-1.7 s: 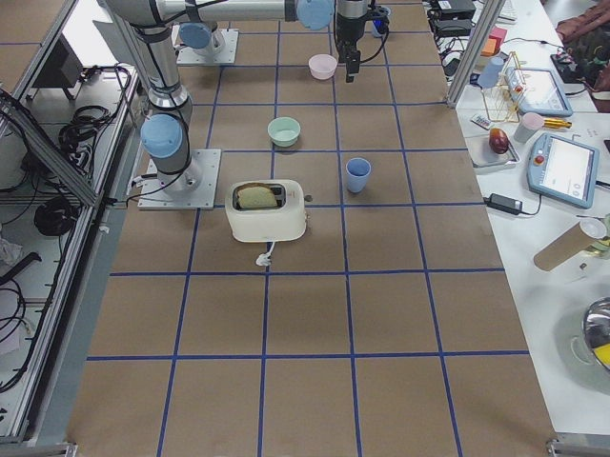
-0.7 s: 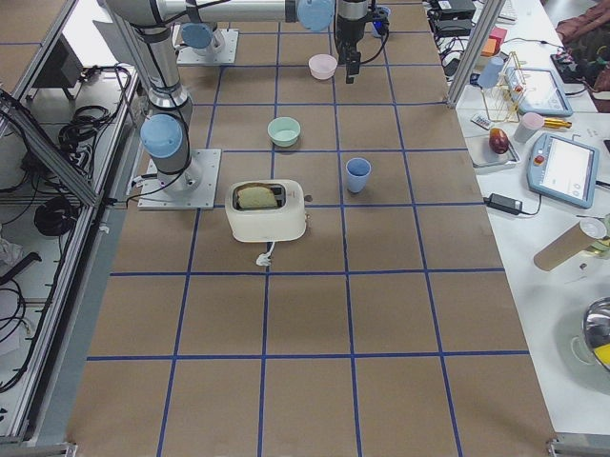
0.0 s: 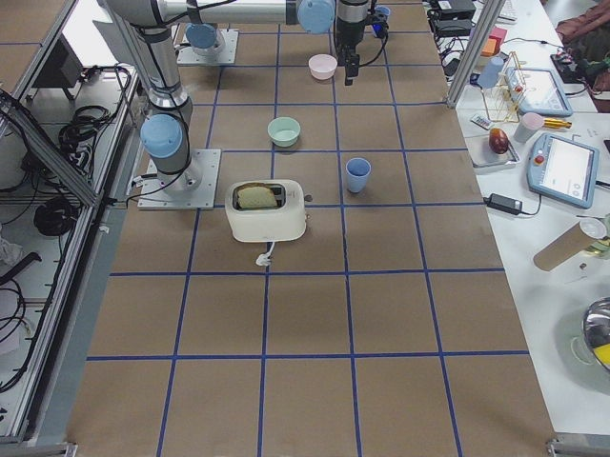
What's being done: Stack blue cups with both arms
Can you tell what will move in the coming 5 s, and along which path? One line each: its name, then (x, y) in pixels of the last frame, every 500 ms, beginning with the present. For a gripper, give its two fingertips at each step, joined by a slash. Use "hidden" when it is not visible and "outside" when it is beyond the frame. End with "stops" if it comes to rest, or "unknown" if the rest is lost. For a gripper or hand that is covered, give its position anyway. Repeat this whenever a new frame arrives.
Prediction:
blue cup: (379, 21) (379, 21) (379, 20) (380, 18) (380, 16) hidden hidden hidden hidden (349, 93) (349, 93)
robot's left gripper: outside/(374, 3) (392, 2)/(390, 14) (384, 11)/(382, 22) (377, 17)/(376, 25) (379, 19)/(379, 19) (381, 22)/(381, 23) (378, 53)/(378, 53) (370, 80)/(370, 80) (355, 85)/(355, 86) (348, 90)/(347, 92) (354, 62)/(354, 74)
robot's right gripper: (341, 67)/(348, 85) (341, 69)/(347, 87) (340, 71)/(346, 89) (340, 71)/(346, 89) (340, 71)/(346, 89) (341, 73)/(348, 91) (351, 106)/(357, 127) (359, 140)/(365, 163) (368, 160)/(373, 183) (362, 166)/(366, 188) (359, 168)/(362, 190)

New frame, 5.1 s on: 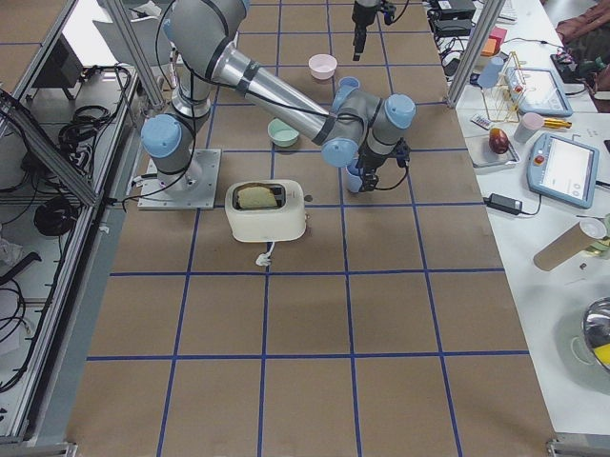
blue cup: (357, 175) (361, 160) (365, 144) (369, 129) (364, 109) (358, 89) (353, 69) (352, 71) (351, 74) (351, 78) (350, 82)
robot's left gripper: (356, 46)/(356, 59) outside/(347, 8) outside/(329, 1) outside outside stops
robot's right gripper: (358, 168)/(361, 190) (357, 176)/(358, 187) (362, 175)/(362, 176) (369, 132)/(369, 133) (359, 78)/(359, 79) (351, 65)/(350, 66) (350, 67)/(350, 68) (350, 71)/(350, 71) (349, 73)/(349, 74) (349, 77)/(349, 79) (358, 63)/(354, 78)

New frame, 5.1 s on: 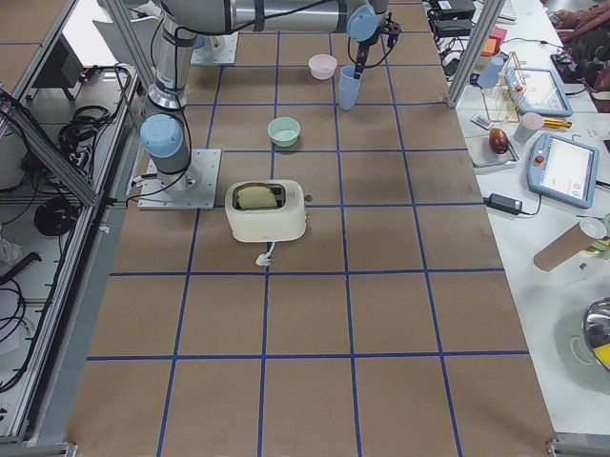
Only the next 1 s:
robot's right gripper: (360, 62)/(356, 79) (348, 73)/(351, 92) (335, 66)/(339, 85)

